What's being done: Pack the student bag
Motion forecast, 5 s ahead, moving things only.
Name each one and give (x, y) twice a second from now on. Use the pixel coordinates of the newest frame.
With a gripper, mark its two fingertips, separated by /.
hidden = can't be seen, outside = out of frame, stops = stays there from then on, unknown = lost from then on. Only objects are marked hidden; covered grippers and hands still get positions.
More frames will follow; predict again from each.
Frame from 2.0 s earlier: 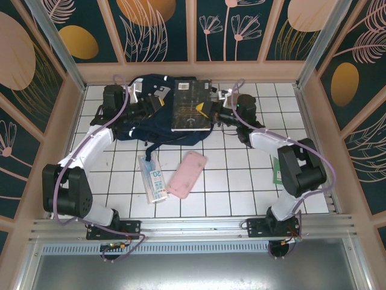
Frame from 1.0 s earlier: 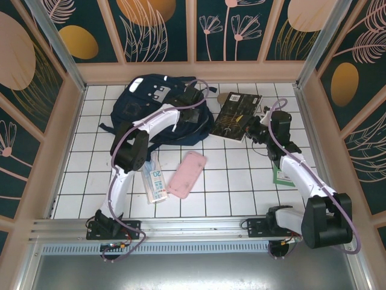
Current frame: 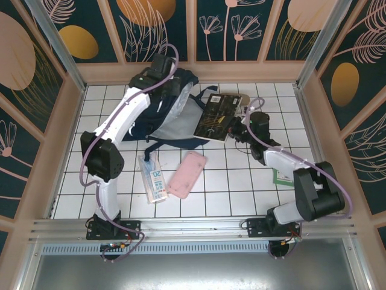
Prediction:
black book: (218, 117) (184, 108) hidden hidden hidden hidden hidden hidden hidden hidden hidden
pink pencil case: (187, 175) (187, 175) (187, 175) (187, 175) (187, 175) (187, 175) (187, 175) (211, 164) (221, 160) (224, 158) (222, 156)
robot's left gripper: (173, 85)/(174, 85) (172, 82)/(172, 82) (174, 81)/(174, 81) (173, 80)/(173, 80) (175, 85)/(175, 85) (179, 90)/(179, 90) (179, 90)/(179, 90) (179, 91)/(179, 91) (178, 92)/(178, 92) (178, 94)/(178, 94) (177, 96)/(177, 96)
robot's right gripper: (220, 120)/(222, 122) (186, 109)/(187, 111) (169, 97)/(170, 99) (170, 97)/(177, 105) (189, 109)/(199, 116) (203, 136)/(214, 140) (184, 164)/(194, 165) (207, 153)/(217, 155) (221, 143)/(239, 149) (216, 162)/(233, 173) (213, 156)/(229, 169)

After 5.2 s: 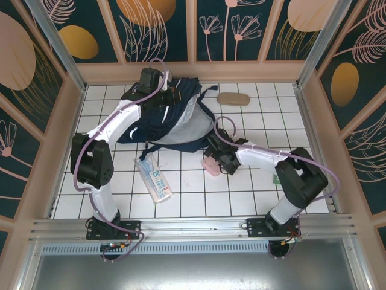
pink pencil case: (221, 155) (220, 152) (222, 153) (222, 153) (222, 152) (220, 149) (220, 148) (224, 148) (227, 147) (229, 144) (228, 139)
robot's left gripper: (177, 96)/(177, 96) (177, 97)/(177, 97) (176, 99)/(180, 99) (187, 125)/(192, 125) (204, 157)/(207, 157) (205, 161)/(206, 161) (206, 162)/(207, 162) (205, 161)/(206, 161) (200, 118)/(204, 119) (185, 123)/(195, 127) (190, 119)/(190, 119)
robot's right gripper: (211, 154)/(228, 166) (209, 152)/(226, 161) (214, 155)/(233, 162) (229, 155)/(241, 164) (225, 156)/(233, 163) (221, 157)/(228, 163) (219, 153)/(224, 159) (223, 156)/(226, 160) (228, 154)/(232, 158) (228, 154)/(232, 157) (227, 150)/(230, 153)

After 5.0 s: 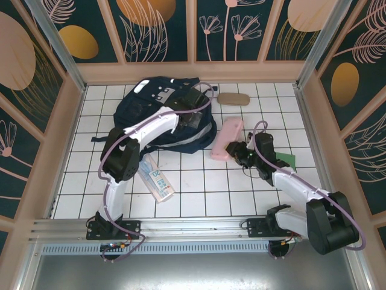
navy backpack: (165, 114) (169, 112) (170, 112) (170, 113) (174, 115) (190, 124) (192, 125) (187, 123) (182, 121) stops
pink pencil case: (227, 139) (204, 116) (198, 116) (191, 116) (195, 118) (214, 129) (216, 132) hidden hidden hidden hidden
small green notebook: (284, 169) (284, 169) (284, 169) (284, 169) hidden (284, 169) (284, 169) (284, 169) (284, 169) (276, 166) (266, 163)
clear plastic stationery pack: (154, 178) (154, 178) (154, 178) (154, 178) (153, 180) (152, 188) stops
robot's left gripper: (189, 117)/(189, 117) (177, 89)/(177, 89) (178, 90)/(178, 90) (179, 93)/(179, 93) (183, 95)/(183, 95) (193, 95)/(193, 95) (195, 99)/(195, 99) (185, 105)/(194, 104) (184, 111)/(202, 110) (177, 110)/(196, 108) (182, 112)/(199, 109)
robot's right gripper: (226, 148)/(229, 151) (203, 124)/(206, 128) (185, 122)/(188, 126) (178, 118)/(185, 128) (190, 120)/(202, 131) (223, 129)/(234, 141) (220, 123)/(226, 134) (241, 115)/(250, 126) (278, 150)/(287, 165) (271, 157)/(279, 170) (240, 147)/(248, 160)

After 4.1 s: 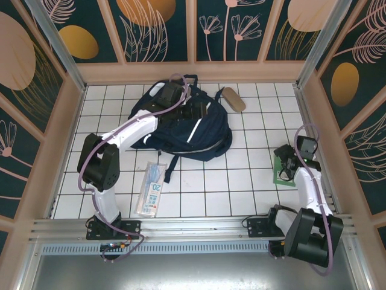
small green notebook: (284, 169) (274, 166) (264, 162) (254, 159) (246, 164) (235, 172) (235, 173) (232, 173) (225, 172) (221, 170) (219, 169)
robot's left gripper: (184, 112)/(202, 110) (177, 110)/(196, 107) (185, 114)/(201, 110) (213, 145)/(225, 144) (206, 155)/(218, 154) (204, 169)/(215, 167) (212, 179)/(218, 178) (212, 175)/(217, 174) (208, 169)/(213, 169) (205, 167)/(210, 166) (203, 165)/(208, 165)
robot's right gripper: (280, 153)/(289, 168) (265, 154)/(273, 167) (242, 142)/(250, 155) (258, 141)/(268, 152) (247, 147)/(258, 157) (241, 152)/(253, 163) (239, 157)/(251, 165) (237, 162)/(248, 170) (235, 168)/(241, 174) (233, 168)/(237, 172) (230, 168)/(234, 172)

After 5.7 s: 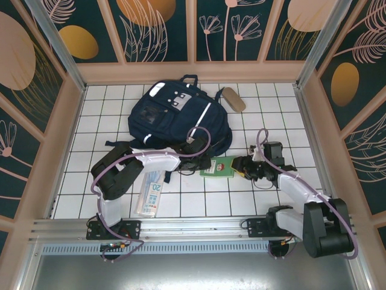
small green notebook: (218, 167) (223, 163) (227, 162) (232, 160) (237, 155) (240, 145) (234, 133) (218, 116) (200, 102) (193, 101) (193, 102)
robot's left gripper: (203, 165)/(208, 164) (211, 171)/(216, 170) (211, 171)/(216, 170) (208, 159)/(215, 159) (202, 121)/(213, 123) (207, 125)/(208, 126) (201, 105)/(201, 105) (187, 89)/(188, 89) (187, 85)/(187, 85) stops
robot's right gripper: (229, 165)/(234, 169) (225, 154)/(229, 157) (230, 155)/(233, 156) (237, 155)/(240, 157) (246, 146)/(248, 148) (250, 139)/(252, 141) (251, 128)/(252, 130) (224, 111)/(225, 113) (203, 92)/(203, 94) (195, 96)/(195, 99) (200, 88)/(200, 91)

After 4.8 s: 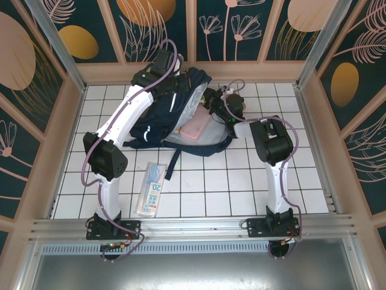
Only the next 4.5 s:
robot's left gripper: (185, 83)/(185, 83) (184, 82)/(185, 82) (184, 82)/(185, 82) (184, 83)/(185, 82) (186, 83)/(186, 83) (184, 85)/(184, 85) (182, 90)/(182, 90) (183, 92)/(183, 92) stops
robot's right gripper: (200, 90)/(200, 92) (200, 95)/(199, 97) (193, 102)/(193, 104) (183, 104)/(187, 110) (182, 108)/(183, 109) (186, 112)/(190, 116) (212, 106)/(221, 111) (232, 96)/(247, 102) (233, 96)/(249, 100) (227, 103)/(242, 105)

